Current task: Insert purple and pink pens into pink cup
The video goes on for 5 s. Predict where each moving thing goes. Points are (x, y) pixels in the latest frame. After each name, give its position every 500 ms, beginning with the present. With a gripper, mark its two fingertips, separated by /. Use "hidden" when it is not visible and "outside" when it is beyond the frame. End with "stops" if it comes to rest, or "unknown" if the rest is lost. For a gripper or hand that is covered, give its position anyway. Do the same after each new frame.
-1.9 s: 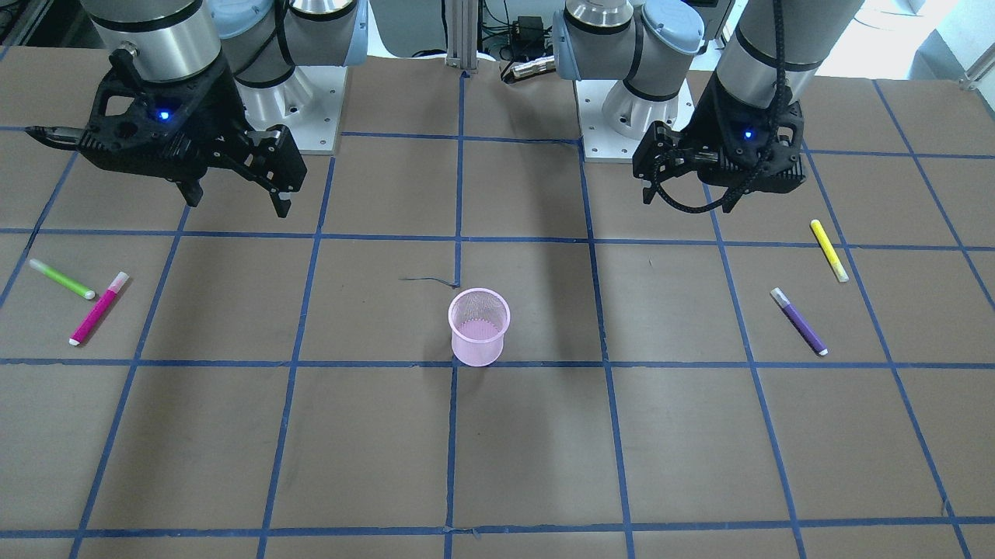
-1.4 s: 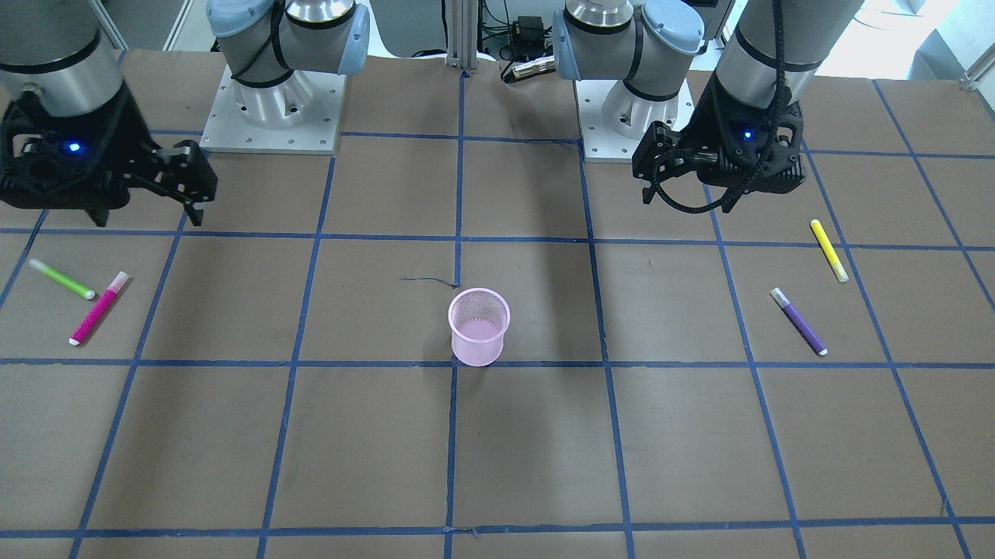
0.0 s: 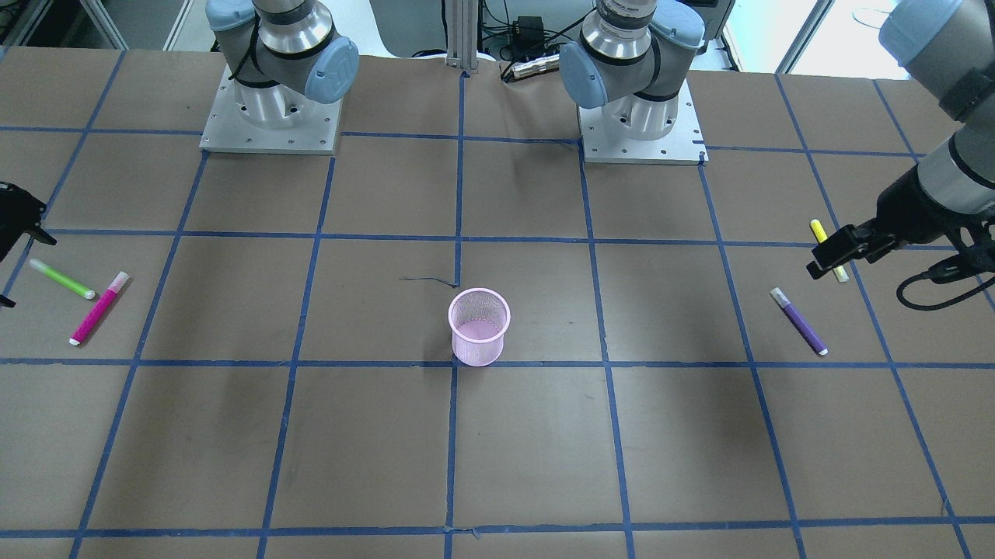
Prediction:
pink pen: (98, 309) (98, 309) (98, 309) (98, 309) (98, 309) (106, 311) (129, 315) (184, 322) (249, 322) (330, 312) (412, 301)
purple pen: (799, 321) (799, 321) (799, 321) (799, 321) (799, 321) (799, 321) (805, 323) (830, 330) (847, 334) stops
robot's left gripper: (860, 259)/(809, 273) (861, 306)/(814, 322) (858, 328)/(815, 345) (848, 333)/(809, 350) (838, 339)/(802, 354) (830, 342)/(802, 354) (820, 346)/(806, 352) (831, 353)/(824, 357) (883, 367)/(873, 370) stops
robot's right gripper: (47, 245)/(6, 302) (69, 277)/(67, 329) (76, 311)/(98, 350) (76, 315)/(97, 351) (81, 319)/(99, 347) (88, 329)/(94, 337) (87, 329)/(90, 337) (126, 331)/(124, 341) (225, 322)/(222, 332) (321, 301)/(320, 311) (385, 299)/(386, 308)

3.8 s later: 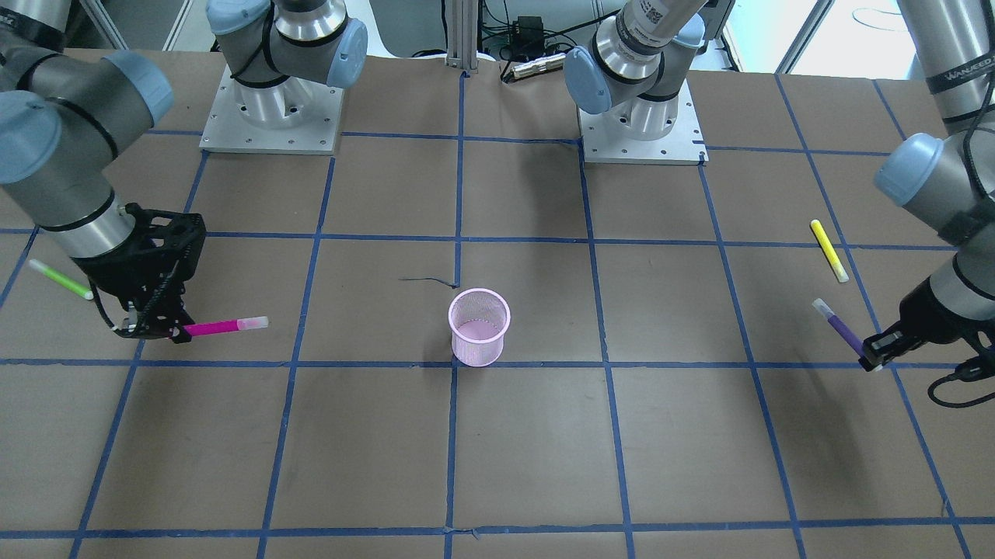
pink pen: (221, 326) (302, 315) (384, 305) (429, 301) (444, 305) (458, 308) (469, 320) stops
purple pen: (846, 334) (849, 335) (852, 336) (853, 337) (852, 337) (850, 337) (849, 338) (824, 346) (721, 353) (619, 360) (559, 350)
robot's left gripper: (870, 363)/(861, 366) (885, 370)/(875, 373) (883, 369)/(873, 372) (880, 369)/(869, 371) (879, 369)/(868, 371) (877, 369)/(866, 372) (876, 370)/(865, 372) (848, 386)/(836, 388) (748, 418)/(736, 421) (623, 406)/(610, 409) (546, 372)/(534, 376)
robot's right gripper: (189, 329)/(186, 339) (288, 308)/(285, 318) (370, 299)/(370, 309) (404, 297)/(406, 307) (422, 299)/(425, 309) (427, 300)/(431, 311) (433, 293)/(440, 315) (412, 284)/(417, 318) (316, 257)/(304, 296) (277, 222)/(245, 256) (310, 216)/(252, 239)

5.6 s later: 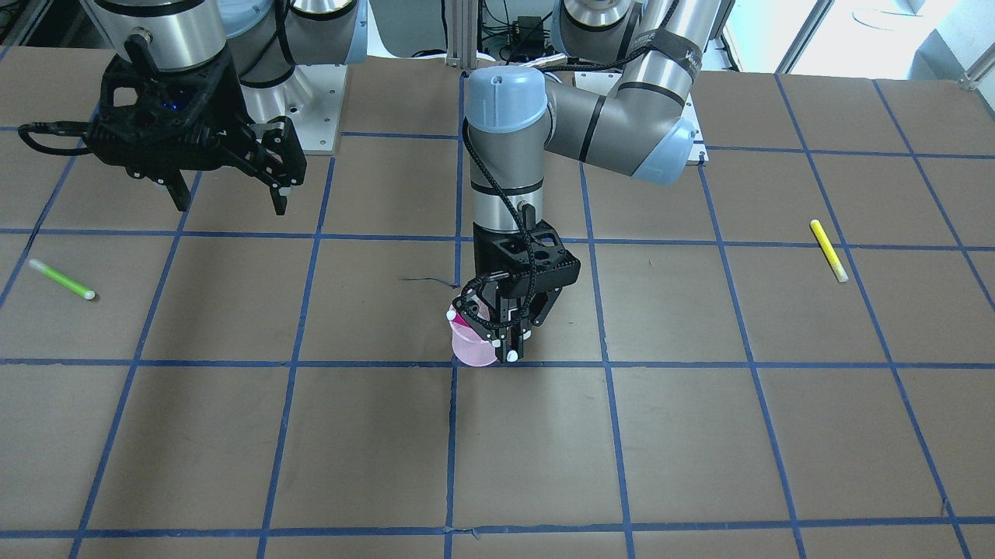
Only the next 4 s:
purple pen: (508, 329) (502, 329) (493, 329) (487, 329) (481, 328) stops
robot's left gripper: (515, 357)/(504, 360) (517, 350)/(506, 353) (509, 345)/(495, 349) (521, 334)/(473, 348) (529, 330)/(469, 348) (596, 349)/(535, 368) (683, 319)/(612, 323) (716, 267)/(646, 266) (723, 228)/(652, 225)
robot's right gripper: (280, 210)/(191, 206) (287, 188)/(202, 184) (282, 192)/(197, 187) (284, 194)/(199, 190) (281, 220)/(194, 217) (285, 229)/(197, 225) (286, 227)/(199, 224) (274, 224)/(184, 219) (275, 224)/(186, 218)

